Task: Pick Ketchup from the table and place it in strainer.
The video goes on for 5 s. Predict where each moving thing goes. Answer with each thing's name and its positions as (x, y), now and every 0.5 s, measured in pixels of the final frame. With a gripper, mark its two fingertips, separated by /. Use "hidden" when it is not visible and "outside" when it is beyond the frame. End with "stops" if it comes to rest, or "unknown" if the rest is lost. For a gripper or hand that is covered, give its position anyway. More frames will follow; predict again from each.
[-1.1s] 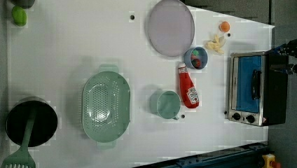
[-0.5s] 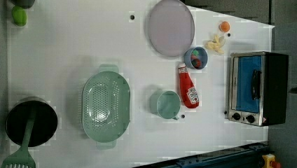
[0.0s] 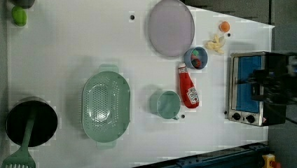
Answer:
red ketchup bottle: (188, 88) (188, 88) (188, 88) (188, 88) (192, 86) (199, 83) (226, 86) (216, 92) (181, 97) (146, 101) (120, 106)
black robot gripper: (235, 83)/(252, 97) (215, 84)/(232, 90) (200, 86)/(217, 87) (186, 92)/(202, 92) (182, 94)/(196, 94) (189, 90)/(203, 91) (215, 96)/(232, 96) (203, 103)/(222, 104) (168, 107)/(186, 108) (133, 112)/(150, 113) (107, 115)/(124, 117)

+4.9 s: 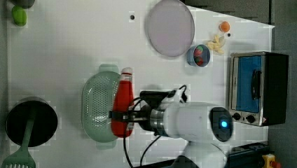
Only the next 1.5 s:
red ketchup bottle: (123, 105) (111, 108) (102, 110) (102, 110)
black robot gripper: (110, 115)/(127, 116) (98, 117)/(115, 117) (107, 107)/(127, 109) (155, 84)/(177, 96)

